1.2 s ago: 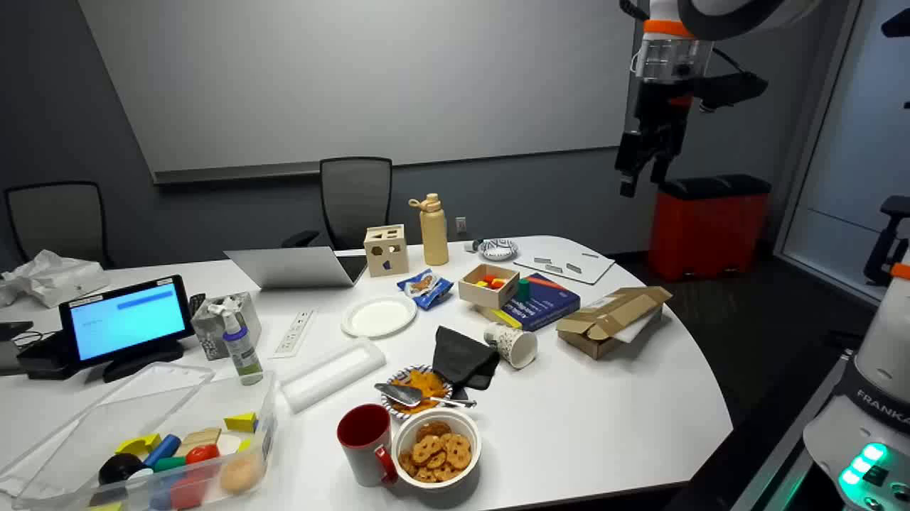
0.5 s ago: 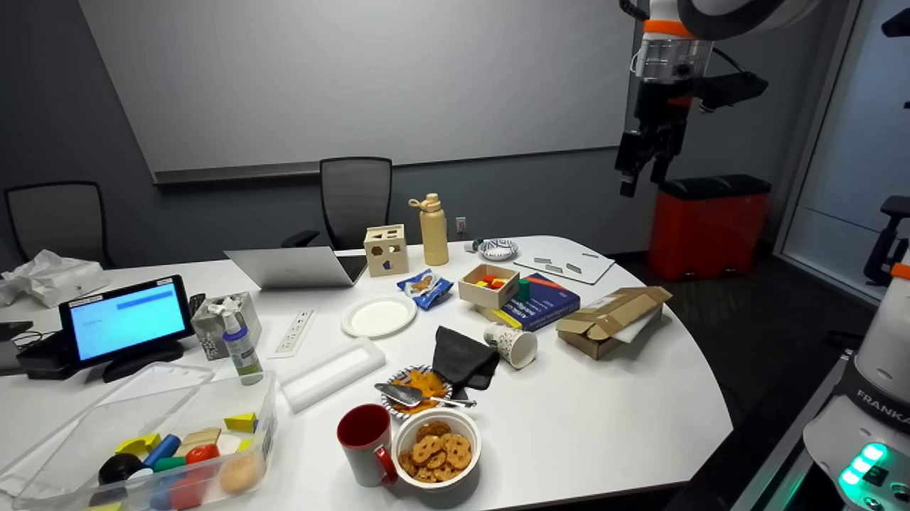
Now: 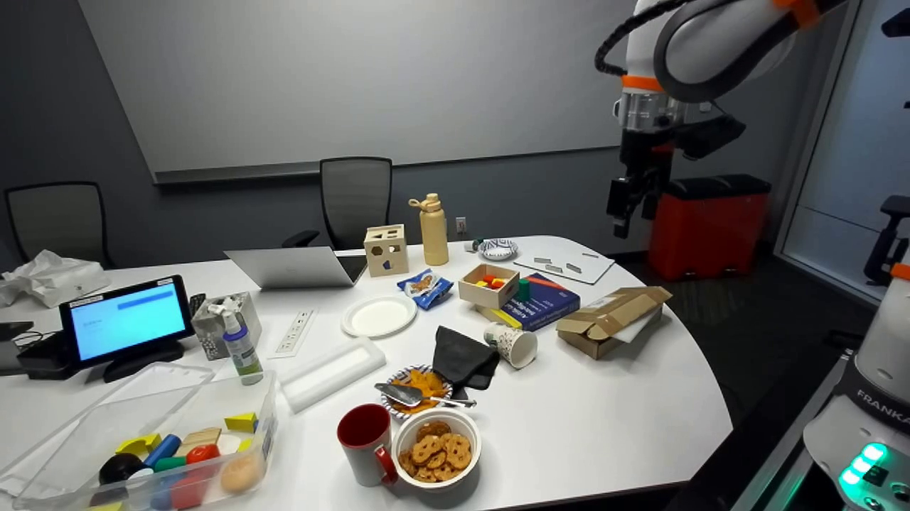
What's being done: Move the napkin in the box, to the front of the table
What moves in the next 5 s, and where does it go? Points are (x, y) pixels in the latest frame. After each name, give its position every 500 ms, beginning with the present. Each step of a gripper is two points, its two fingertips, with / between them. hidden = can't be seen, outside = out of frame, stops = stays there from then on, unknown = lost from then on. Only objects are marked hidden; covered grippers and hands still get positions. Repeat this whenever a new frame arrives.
gripper: (647, 218)/(623, 236) (626, 267)/(605, 290) (659, 303)/(640, 334) (673, 324)/(655, 358) (654, 331)/(637, 365) (633, 332)/(617, 365) (622, 338)/(610, 363) (616, 347)/(613, 355) (613, 350)/(612, 352) (608, 358)/(607, 360) (629, 390)/(628, 393)

